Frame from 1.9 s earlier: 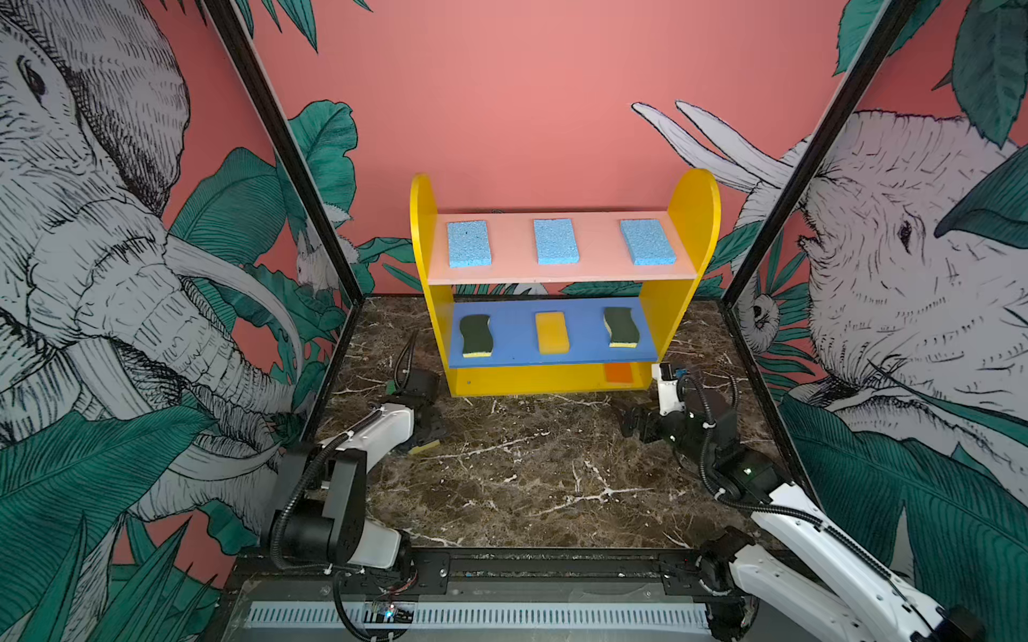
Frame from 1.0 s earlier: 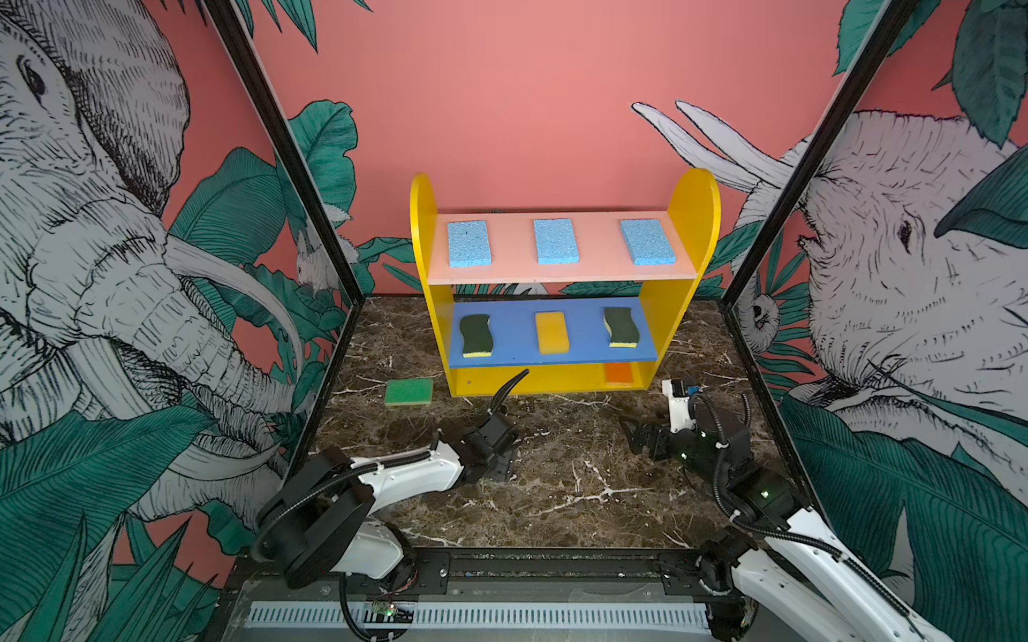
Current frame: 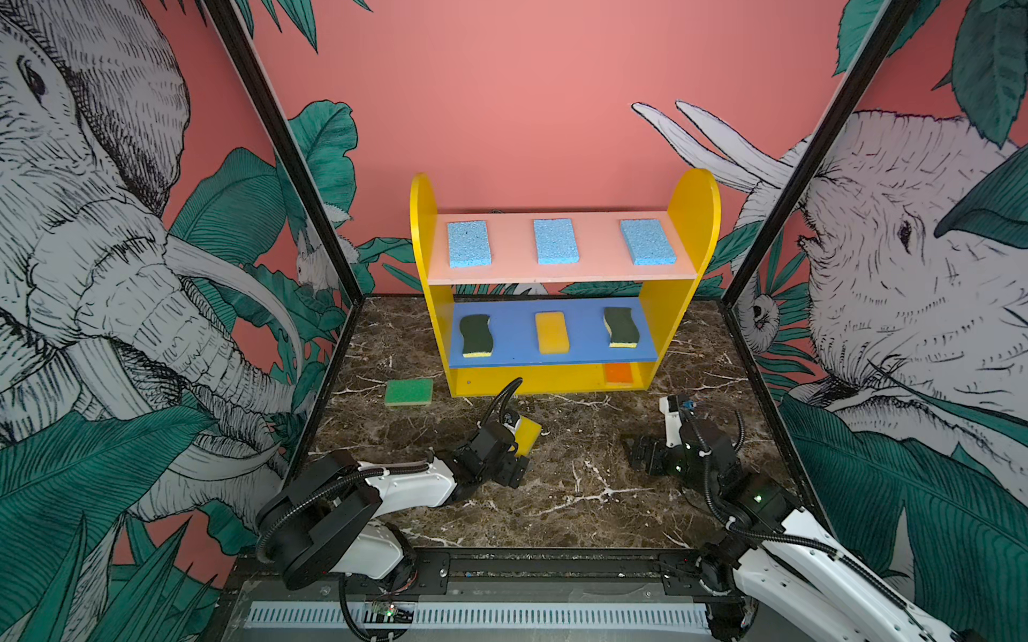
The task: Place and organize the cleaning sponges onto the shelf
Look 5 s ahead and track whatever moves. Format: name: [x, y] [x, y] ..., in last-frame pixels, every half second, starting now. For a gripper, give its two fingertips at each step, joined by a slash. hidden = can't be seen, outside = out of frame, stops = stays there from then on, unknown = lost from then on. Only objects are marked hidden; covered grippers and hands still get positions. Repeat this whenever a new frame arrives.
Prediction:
yellow sponge: [525, 435] [516, 421] [507, 407] [494, 393] [485, 384] [480, 380] stops
left gripper: [519, 480]/[514, 430] [510, 453]/[513, 423] [500, 426]/[513, 417] [488, 405]/[507, 408] [475, 398]/[501, 401] [469, 393]/[496, 396] [467, 390]/[496, 394] stops
right gripper: [633, 465]/[626, 441] [627, 464]/[621, 440] [622, 463]/[615, 438] [617, 461]/[610, 435] [617, 462]/[610, 436] [624, 469]/[619, 444] [616, 470]/[610, 444] stops

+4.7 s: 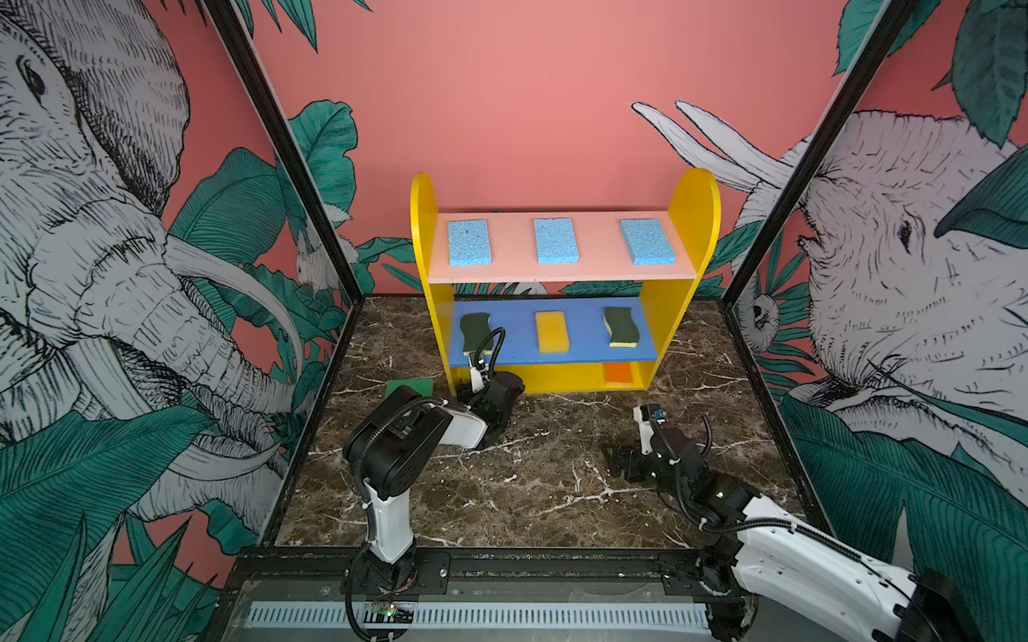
left gripper: [464, 388]/[504, 384] [462, 396]/[499, 393] [460, 403]/[494, 403] [451, 413]/[484, 411] [461, 395]/[492, 395] [464, 393]/[496, 392] [467, 396]/[499, 395] [466, 395]/[496, 395] [464, 395]/[493, 393] [462, 388]/[491, 387] [460, 384]/[487, 384]

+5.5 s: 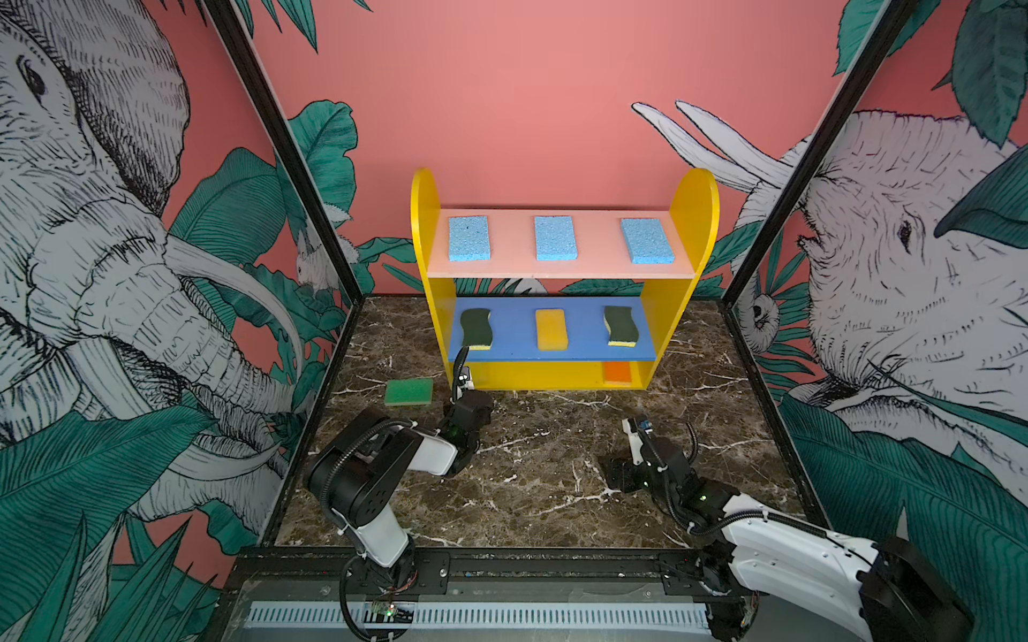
left gripper: [455, 396]/[480, 396] [433, 408]/[452, 398] [411, 418]/[422, 401] [398, 419]/[406, 399] stops
right gripper: [609, 485]/[601, 459] [565, 470]/[556, 447] [518, 455]/[509, 434] [491, 443]/[483, 420] [480, 423]/[473, 399] [481, 420]/[475, 395] [478, 414]/[475, 388] [475, 412]/[473, 387] [472, 411]/[471, 387] [468, 410]/[466, 386] [463, 409]/[461, 385]

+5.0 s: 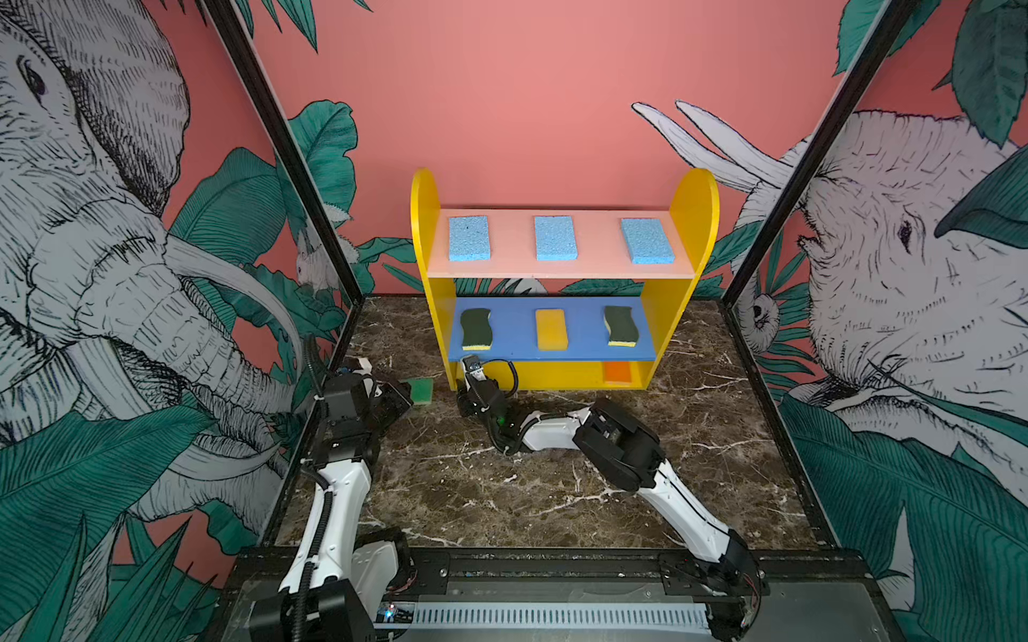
right gripper: [463, 409]/[461, 385] [481, 418]/[477, 392] [499, 426]/[493, 398] [512, 434]/[504, 404] [501, 432]/[492, 403] [483, 409]/[475, 378] [483, 409]/[475, 380] [481, 407]/[473, 378] [478, 404]/[472, 377] [479, 405]/[472, 378] [483, 413]/[476, 388]

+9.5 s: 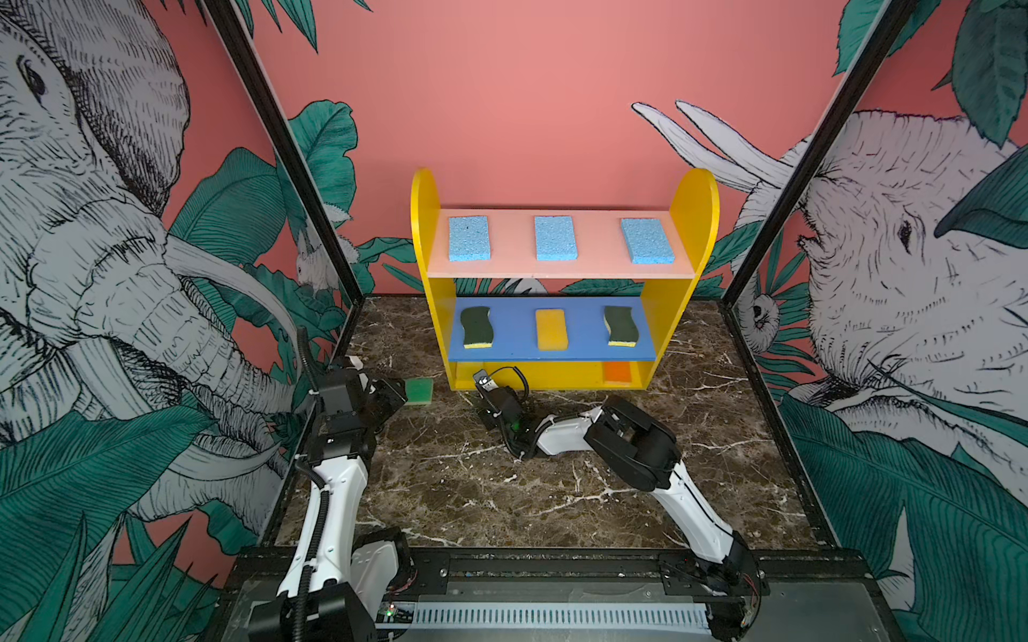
right gripper: [483, 417]/[475, 398] [486, 406]/[477, 381] [487, 397]/[478, 368] [481, 399]/[475, 370] [475, 396]/[473, 368] [471, 396]/[472, 370] [469, 402]/[472, 376] [477, 410]/[477, 385] [476, 407]/[475, 378] [465, 393]/[466, 365] [462, 394]/[465, 367]

